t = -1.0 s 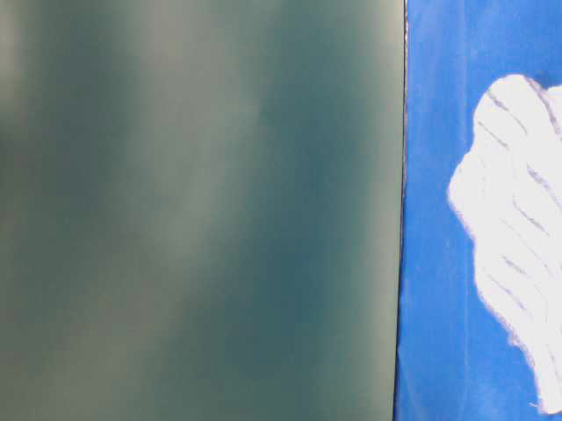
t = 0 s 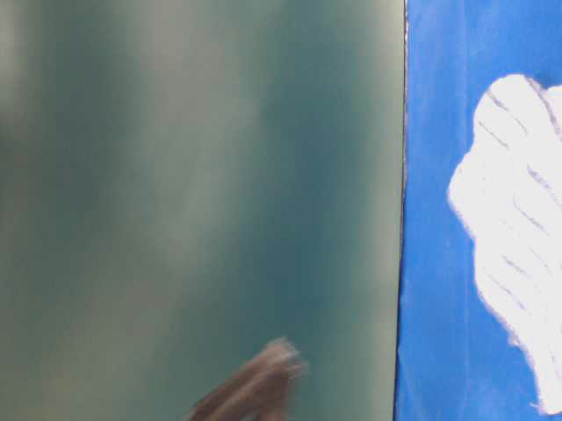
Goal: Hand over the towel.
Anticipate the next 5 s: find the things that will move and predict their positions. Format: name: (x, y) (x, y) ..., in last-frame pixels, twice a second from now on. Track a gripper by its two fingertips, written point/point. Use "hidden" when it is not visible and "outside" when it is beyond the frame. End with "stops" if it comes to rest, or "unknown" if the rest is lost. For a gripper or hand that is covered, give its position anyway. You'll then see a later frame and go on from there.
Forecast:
white towel with blue stripes: (522, 228) (522, 217) (512, 212) (466, 227) (287, 268) (245, 289) (250, 302) (254, 317) (250, 342) (253, 330) (247, 297)
left gripper: (283, 344)/(300, 367) (425, 316)/(446, 337) (514, 296)/(536, 314) (402, 305)/(411, 313) (182, 329)/(190, 334) (123, 338)/(133, 342) (122, 339)/(132, 343) (123, 339)/(132, 343) (123, 338)/(133, 343) (119, 337)/(131, 342) (96, 351)/(112, 357)
right gripper: outside outside outside outside outside outside outside (188, 306)/(202, 288) (200, 327)/(209, 307) (207, 316)/(203, 302) (203, 272)/(198, 260)

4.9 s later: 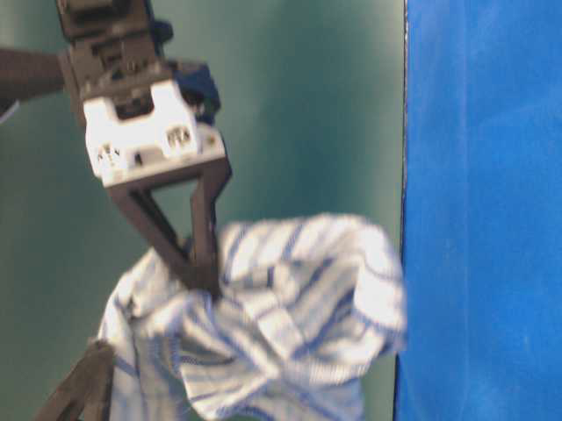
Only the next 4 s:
white towel with blue stripes: (256, 319) (195, 170) (311, 160) (473, 187) (512, 194) (518, 195) (524, 196) stops
left gripper: (95, 343)/(112, 349) (103, 396)/(116, 401) (107, 406)/(119, 412) (109, 405)/(122, 411) (110, 405)/(123, 410) (110, 405)/(124, 410) (111, 404)/(125, 410) outside outside
right gripper: (212, 296)/(207, 284) (152, 138)/(145, 123) (267, 134)/(266, 120) (429, 171)/(436, 158) (380, 165)/(380, 154) (273, 147)/(263, 137) (166, 128)/(145, 121) (126, 95)/(100, 83) (109, 64)/(81, 48)

